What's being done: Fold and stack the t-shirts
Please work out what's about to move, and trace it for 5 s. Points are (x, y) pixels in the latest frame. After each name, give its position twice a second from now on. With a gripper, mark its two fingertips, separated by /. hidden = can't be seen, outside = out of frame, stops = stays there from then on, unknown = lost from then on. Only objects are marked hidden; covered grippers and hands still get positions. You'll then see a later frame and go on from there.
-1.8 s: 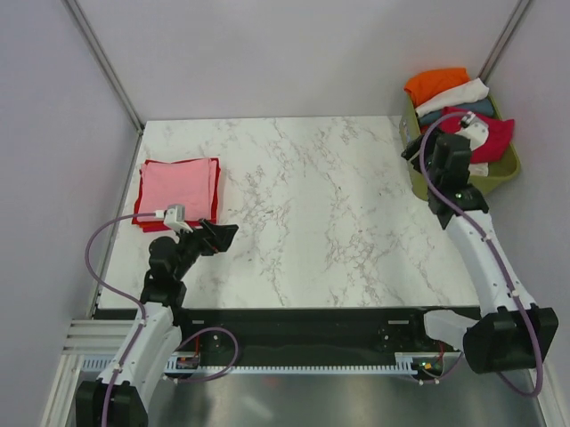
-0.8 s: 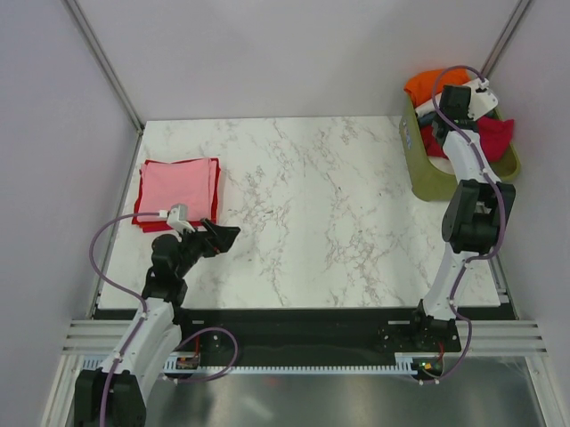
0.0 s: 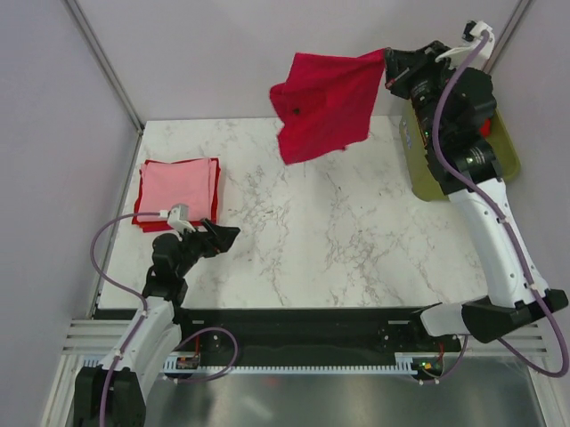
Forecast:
crimson t-shirt: (326, 104) (277, 246) (285, 249) (284, 249) (284, 249) (300, 245) (314, 244) stops
robot's left gripper: (221, 232)/(237, 228) (223, 234)/(240, 230) (239, 234)/(258, 233) (234, 227)/(253, 228) (228, 224)/(247, 225) (229, 226)/(248, 226) (231, 231)/(250, 231) stops
robot's right gripper: (388, 51)/(388, 51) (352, 186)/(375, 193) (329, 230)/(344, 230) (335, 254)/(349, 254) (335, 256)/(342, 256) (359, 227)/(359, 227) (353, 233)/(373, 235) (373, 243)/(394, 252) (375, 256)/(379, 257) (367, 246)/(379, 253) (373, 248)/(373, 248)

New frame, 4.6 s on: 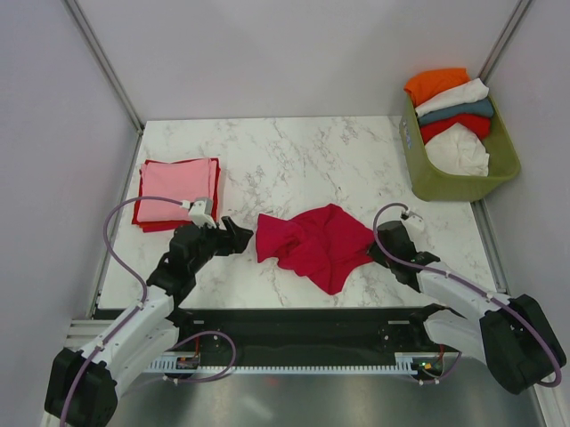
crimson t-shirt: (317, 245) (316, 244) (314, 209) (347, 220) (365, 226) (367, 226) (357, 229) (305, 230) (325, 231) (331, 231) (331, 230)
robot's left gripper: (232, 232)/(251, 231) (232, 231)/(251, 231) (230, 228)/(250, 228) (253, 219)/(272, 222) (295, 246)/(317, 257) (316, 243)/(328, 247) (298, 225)/(298, 225) (254, 200)/(254, 200) (258, 205)/(267, 205) (257, 214)/(274, 214) (271, 226)/(284, 228)
robot's right gripper: (369, 248)/(378, 253) (372, 243)/(372, 243) (336, 150)/(336, 150) (398, 138)/(398, 138) (394, 166)/(394, 166) (404, 169)/(404, 169) (392, 178)/(392, 178) (419, 177)/(419, 177) (405, 178)/(405, 178) (402, 177)/(421, 191) (395, 207)/(406, 214)

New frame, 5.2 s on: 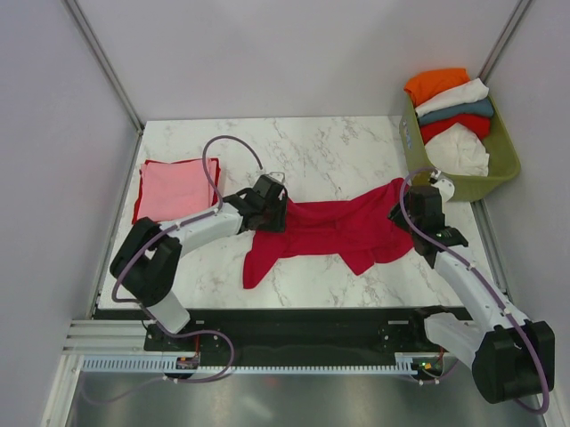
crimson t-shirt: (331, 230) (331, 230) (331, 230) (331, 230) (331, 230) (331, 230) (331, 230) (331, 230) (331, 229) (333, 218) (351, 193)
robot's left gripper: (273, 226)/(285, 227) (278, 223)/(279, 223) (272, 220)/(279, 221) (274, 225)/(283, 227) (277, 228)/(277, 228) (261, 216)/(261, 216) (256, 219)/(256, 219) (254, 218)/(254, 218) (253, 217)/(253, 217) (235, 189)/(235, 189) (184, 139)/(184, 139)
robot's right gripper: (392, 209)/(403, 216) (387, 216)/(398, 222) (385, 217)/(398, 226) (385, 218)/(398, 227) (384, 220)/(399, 230) (383, 229)/(396, 238) (382, 238)/(390, 244) (382, 237)/(387, 241) (383, 240)/(383, 240) (391, 162)/(391, 162) (487, 119)/(487, 119)

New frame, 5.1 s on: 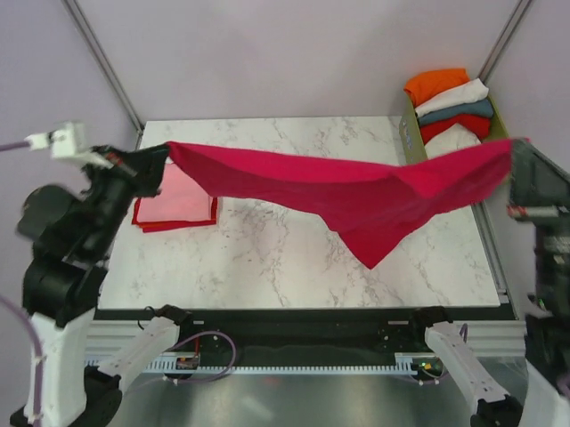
crimson t-shirt: (354, 189) (354, 259) (318, 220) (310, 180) (308, 148) (313, 164) (312, 165) (308, 165) (304, 165) (305, 173) (303, 181)
folded pink and red shirt stack: (177, 193) (177, 193) (177, 193) (177, 193) (177, 193) (177, 193) (177, 193) (163, 195) (149, 197) stops
robot's left gripper: (168, 142)/(168, 142) (168, 139)/(168, 139) (232, 149)/(232, 149) (202, 48)/(202, 48) (238, 177)/(238, 177) (243, 189)/(243, 189) (232, 194)/(232, 194) (191, 196)/(191, 196) (213, 196)/(213, 196) (204, 207)/(204, 207) (199, 219)/(199, 219)
robot's right gripper: (523, 134)/(523, 134) outside (393, 112)/(393, 112) (439, 22)/(439, 22) (387, 161)/(387, 161) (385, 195)/(385, 195) (363, 207)/(363, 207) (357, 211)/(357, 211) (385, 198)/(385, 198) (390, 207)/(390, 207) (387, 220)/(387, 220)

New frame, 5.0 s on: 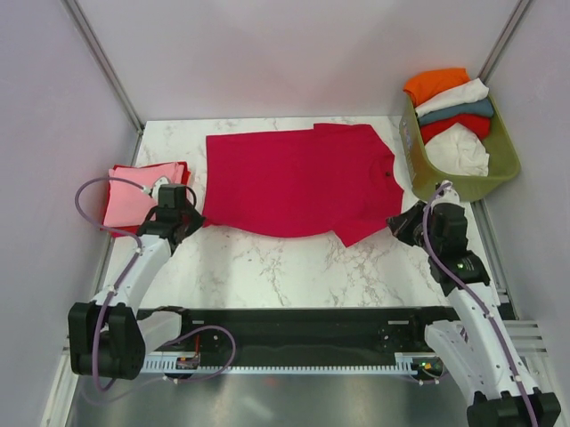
crimson t-shirt: (303, 181) (303, 179) (302, 175) (302, 172) stops
robot's left gripper: (199, 219)/(199, 219) (203, 212)/(203, 212) (204, 197)/(204, 197) (203, 194)/(203, 194) (200, 188)/(200, 188) (202, 184)/(202, 184) (203, 181)/(203, 181) (198, 177)/(208, 166) (208, 208)/(216, 198) (208, 212)/(214, 202) (206, 214)/(210, 205)
robot's right gripper: (387, 220)/(387, 220) (380, 186)/(380, 186) (372, 153)/(372, 153) (368, 144)/(368, 144) (368, 137)/(368, 137) (368, 137)/(368, 137) (362, 128)/(369, 133) (367, 157)/(375, 164) (375, 190)/(381, 199) (383, 193)/(387, 203) (387, 197)/(387, 197)

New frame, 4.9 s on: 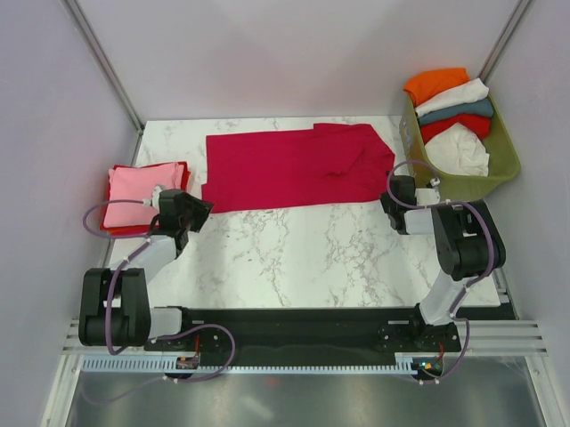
crimson t-shirt: (302, 168) (307, 176) (308, 176) (308, 182) (309, 188) (309, 195) (309, 194) (308, 198) (308, 216) (308, 220) (308, 221)
robot's left gripper: (206, 213)/(211, 204) (208, 219)/(212, 211) (211, 213)/(215, 205) (215, 205)/(215, 205) (211, 202)/(211, 202) (210, 226)/(210, 226) (209, 228)/(209, 228) (196, 202)/(196, 202) (203, 245)/(203, 245) (201, 246)/(202, 245) (182, 234)/(194, 214)
robot's right gripper: (386, 195)/(386, 195) (391, 215)/(391, 215) (391, 216)/(391, 216) (391, 214)/(391, 214) (398, 212)/(398, 212) (401, 231)/(401, 231) (402, 237)/(402, 237) (409, 196)/(409, 196) (405, 253)/(405, 253) (406, 253)/(407, 256) (408, 212)/(417, 223)

